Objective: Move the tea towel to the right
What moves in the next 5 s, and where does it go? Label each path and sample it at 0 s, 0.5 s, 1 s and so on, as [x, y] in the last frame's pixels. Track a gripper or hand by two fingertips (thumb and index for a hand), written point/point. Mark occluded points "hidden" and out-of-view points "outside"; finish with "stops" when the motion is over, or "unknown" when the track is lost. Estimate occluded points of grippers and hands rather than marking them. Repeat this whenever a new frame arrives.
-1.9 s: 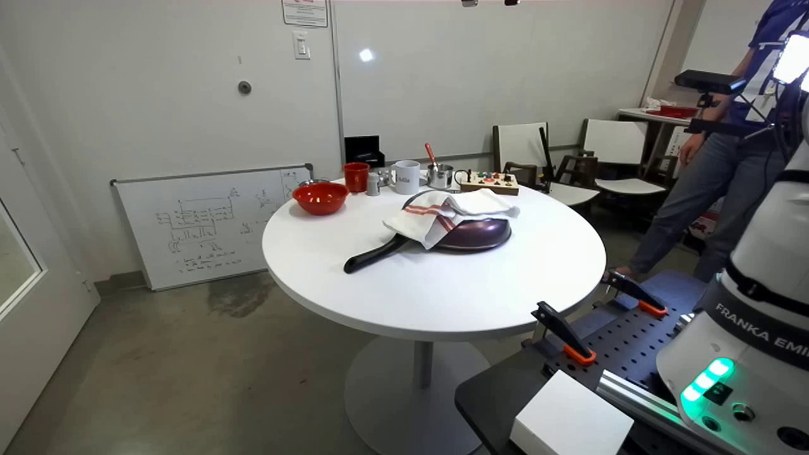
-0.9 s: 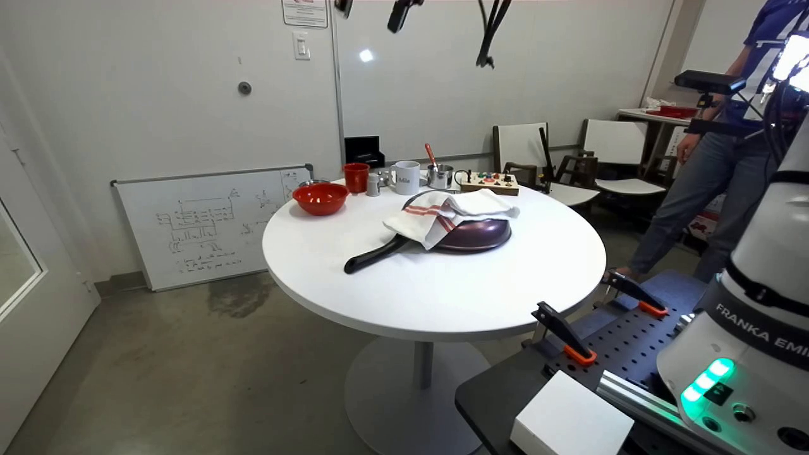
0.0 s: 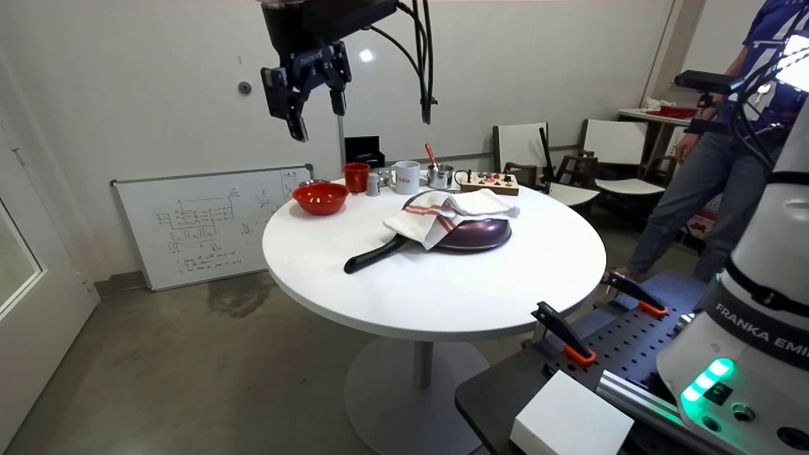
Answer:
gripper: [337, 112]/[301, 137] [352, 125]/[317, 157] [371, 153]/[339, 186] [394, 174]/[368, 205] [398, 182]/[374, 210] [395, 190]/[372, 218] [393, 190]/[370, 219] [403, 199]/[380, 227] [405, 207]/[382, 234] stops

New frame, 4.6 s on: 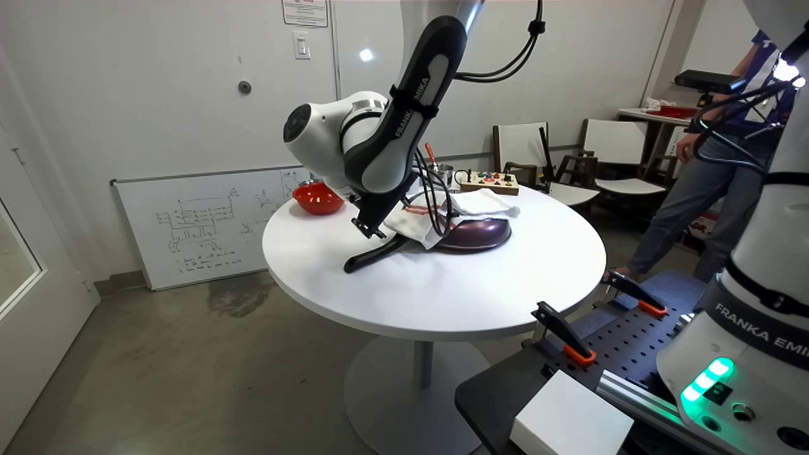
white tea towel with red stripes: [447, 214] [449, 214] [449, 214] [450, 214] [451, 213] [455, 212] [466, 209] [468, 208] [470, 204] [472, 200] [477, 200]
gripper: [405, 206]/[383, 234] [406, 210]/[385, 238] [407, 212]/[387, 237] [402, 216]/[394, 226] [399, 219]/[398, 221] [404, 209]/[403, 210] [415, 204]/[414, 206] [412, 199]/[411, 200] [414, 160]/[412, 161] [450, 138]/[448, 139] [487, 142]/[486, 143]

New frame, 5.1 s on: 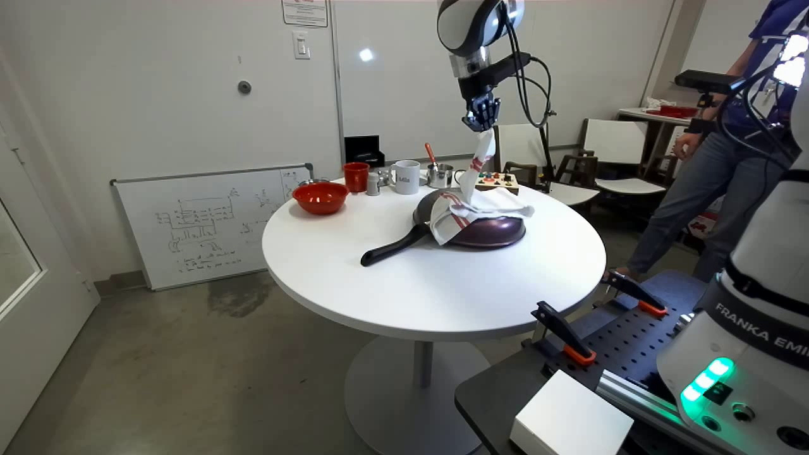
white tea towel with red stripes: [478, 200] [484, 199] [490, 200] [496, 201] [501, 203] [506, 205] [510, 208] stops
gripper: [491, 143]/[489, 144] [518, 141]/[517, 142] [539, 145]/[538, 147] [557, 148]/[556, 150] [565, 149]/[564, 150] [576, 146]/[575, 147] [579, 152]/[578, 154] [584, 151]/[580, 165] [582, 142]/[573, 170] [585, 143]/[577, 172] [606, 148]/[597, 177]

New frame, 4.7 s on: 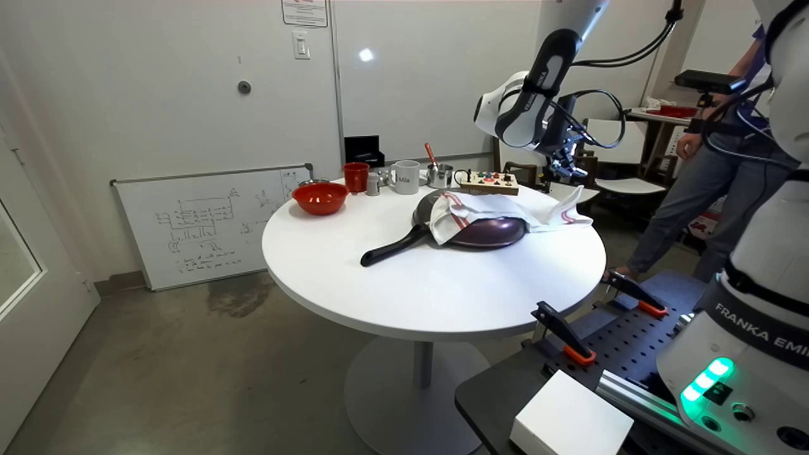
gripper: [594, 143]/[586, 172] [614, 154]/[604, 183] [607, 144]/[594, 172] [583, 126]/[557, 146] [539, 149]/[514, 163] [537, 173]/[509, 182] [532, 187]/[511, 190] [528, 199]/[524, 200] [534, 209]/[534, 209] [550, 213]/[550, 213] [559, 217]/[559, 217]

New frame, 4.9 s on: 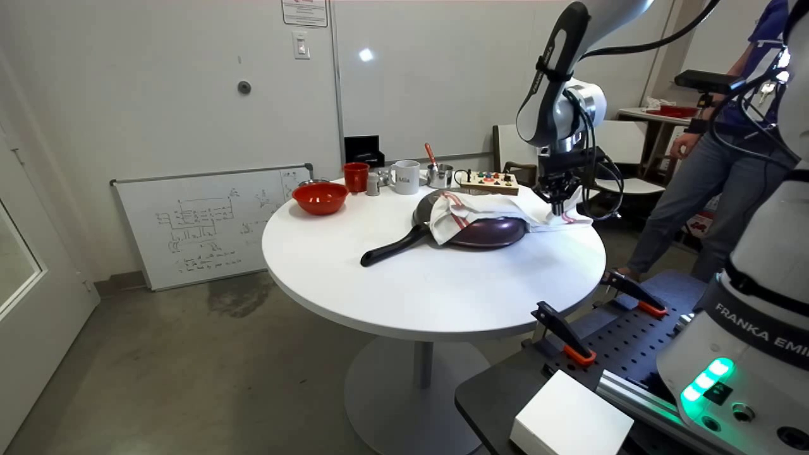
gripper: [558, 215]/[558, 215] [551, 217]/[551, 217] [536, 201]/[536, 201] [545, 215]/[544, 216] [559, 210]/[558, 210] [566, 209]/[565, 209] [557, 214]/[557, 214] stops

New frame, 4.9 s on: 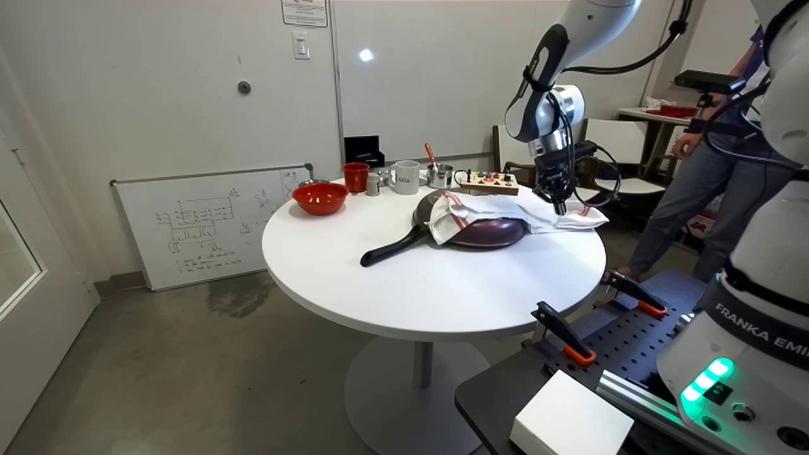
human hand: [684, 153]/[679, 158] [684, 153]/[679, 158] [684, 153]/[679, 158] [684, 153]/[679, 158] [684, 153]/[679, 158] [684, 153]/[679, 158] [686, 130]/[681, 132] [692, 73]/[688, 69] [695, 39]/[691, 30] outside outside
gripper: [563, 215]/[563, 215] [554, 223]/[554, 223] [560, 228]/[559, 228] [564, 224]/[564, 224] [568, 222]/[568, 223] [574, 224]/[574, 224] [585, 221]/[585, 221] [605, 215]/[605, 216] [593, 201]/[593, 201] [566, 161]/[566, 161] [519, 156]/[518, 156]

